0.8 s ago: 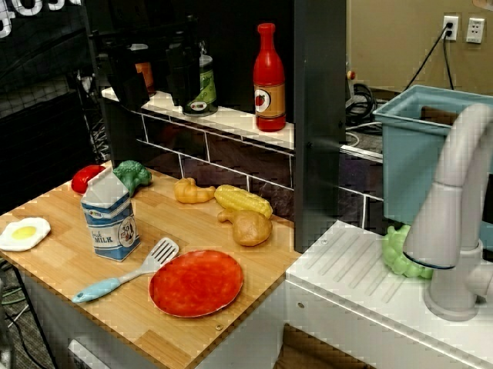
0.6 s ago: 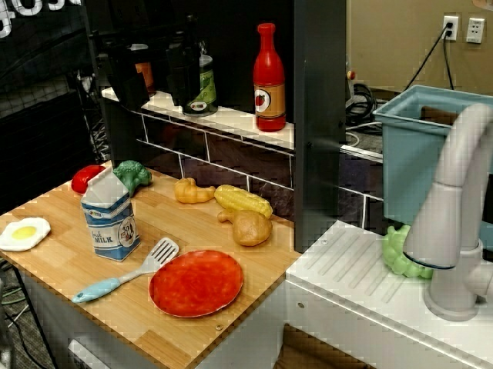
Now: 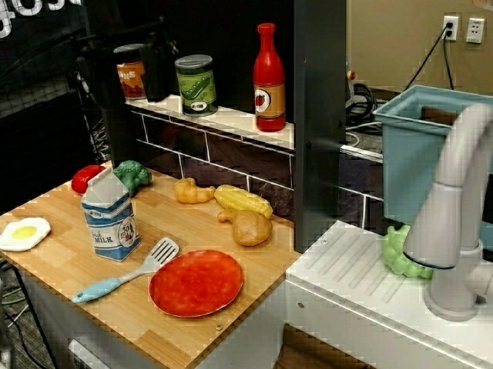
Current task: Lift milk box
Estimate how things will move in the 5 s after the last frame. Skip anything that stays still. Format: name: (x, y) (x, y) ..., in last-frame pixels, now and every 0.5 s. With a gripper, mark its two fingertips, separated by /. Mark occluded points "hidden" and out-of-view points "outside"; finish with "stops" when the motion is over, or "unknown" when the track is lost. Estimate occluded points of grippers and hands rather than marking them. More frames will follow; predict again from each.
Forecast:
black robot gripper: (110, 105)/(157, 99) (81, 101)/(128, 92) (74, 134)/(118, 124) (72, 153)/(114, 144) (75, 159)/(118, 153) (80, 163)/(123, 157) (78, 172)/(119, 168) (75, 181)/(115, 179) (74, 192)/(115, 191) (77, 205)/(119, 204) (83, 209)/(125, 207)

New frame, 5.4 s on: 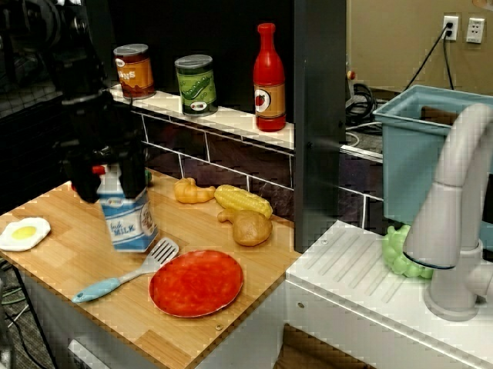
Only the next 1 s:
blue and white milk carton: (126, 208) (135, 169) (150, 112)
black robot gripper: (90, 201)/(133, 196) (95, 157)/(140, 148) (105, 101)/(152, 86)

